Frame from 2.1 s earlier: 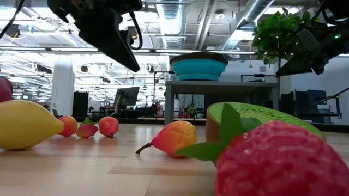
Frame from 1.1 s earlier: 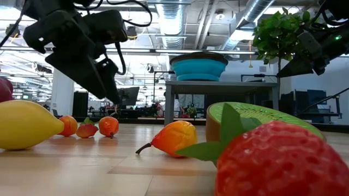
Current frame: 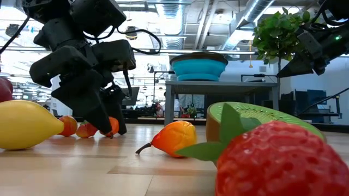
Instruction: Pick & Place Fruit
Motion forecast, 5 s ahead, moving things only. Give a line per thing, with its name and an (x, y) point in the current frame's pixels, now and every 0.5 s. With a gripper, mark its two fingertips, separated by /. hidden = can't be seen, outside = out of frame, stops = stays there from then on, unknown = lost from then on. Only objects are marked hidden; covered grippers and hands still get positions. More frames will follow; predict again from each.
red-orange toy pear: (109, 126) (109, 126) (109, 126) (111, 126) (113, 125) (116, 122) (120, 119) (155, 85) (199, 43) (195, 35) (188, 37)
robot's left gripper: (124, 134)/(110, 132) (122, 135)/(108, 134) (121, 135)/(111, 135) (118, 136)/(112, 136) (117, 136)/(112, 137) (117, 136)/(112, 137) (125, 132)/(120, 131) (167, 97)/(167, 93) (206, 48)/(208, 43) (207, 29)/(210, 27) (189, 40)/(193, 39)

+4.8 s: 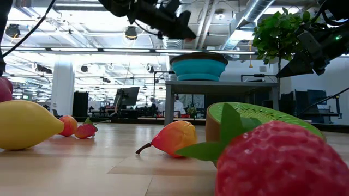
robot's left gripper: (192, 37)/(196, 36) (190, 39)/(194, 37) (189, 38)/(196, 35) (191, 37)/(198, 33) (194, 33)/(201, 30) (203, 26)/(206, 23) (206, 15)/(207, 12) outside (162, 28)/(163, 27) (145, 45)/(151, 35) (121, 97)/(127, 88)

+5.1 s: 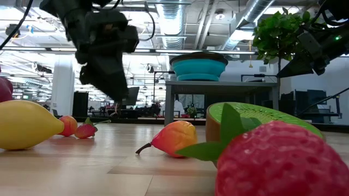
small strawberry with stem: (86, 130) (86, 130) (86, 130) (86, 130) (86, 130) (86, 130) (86, 130) (86, 128) (114, 114) (142, 100) (170, 77)
robot's left gripper: (121, 101)/(127, 93) (109, 117)/(113, 109) (107, 120)/(110, 113) (107, 130)/(111, 125) (107, 129)/(111, 125) (104, 131)/(108, 126) (108, 130)/(111, 127) (110, 128)/(110, 128) (111, 127)/(111, 127) (153, 101)/(153, 101) (180, 68)/(180, 68)

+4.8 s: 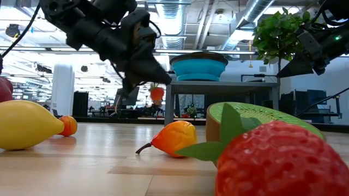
small strawberry with stem: (157, 93) (184, 58) (193, 45) (190, 46) (188, 46) hidden hidden hidden hidden hidden hidden
robot's left gripper: (171, 83)/(171, 83) (191, 49)/(191, 49) (201, 23)/(201, 23) (191, 29)/(191, 29) (192, 40)/(192, 40) (190, 48)/(191, 48) (188, 48)/(193, 46) (190, 47)/(194, 45) (194, 24)/(195, 24) (169, 9)/(169, 9) outside

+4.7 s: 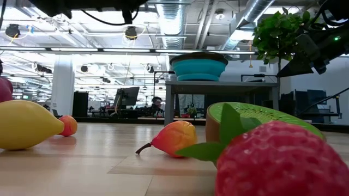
robot's left gripper: outside outside outside (141, 35)/(141, 35) (76, 80)/(76, 80) (78, 79)/(78, 79) (84, 80)/(84, 79) (84, 84)/(85, 80) (84, 90)/(91, 77) (71, 107)/(82, 94) (53, 127)/(59, 115)

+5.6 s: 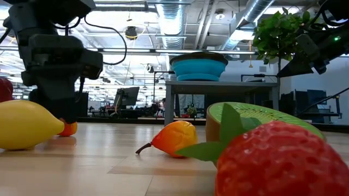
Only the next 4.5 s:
peach-colored toy fruit: (67, 126) (67, 126) (66, 126) (66, 126) (67, 126) (69, 125) (72, 123) (75, 121) (103, 73) (138, 13)
robot's left gripper: (64, 140)/(71, 132) (65, 137)/(71, 129) (65, 137)/(68, 132) (67, 136)/(70, 131) (72, 134)/(75, 130) (74, 134)/(77, 129) (75, 133)/(79, 128) (78, 131)/(82, 125) (119, 75)/(123, 65) (148, 3)/outside

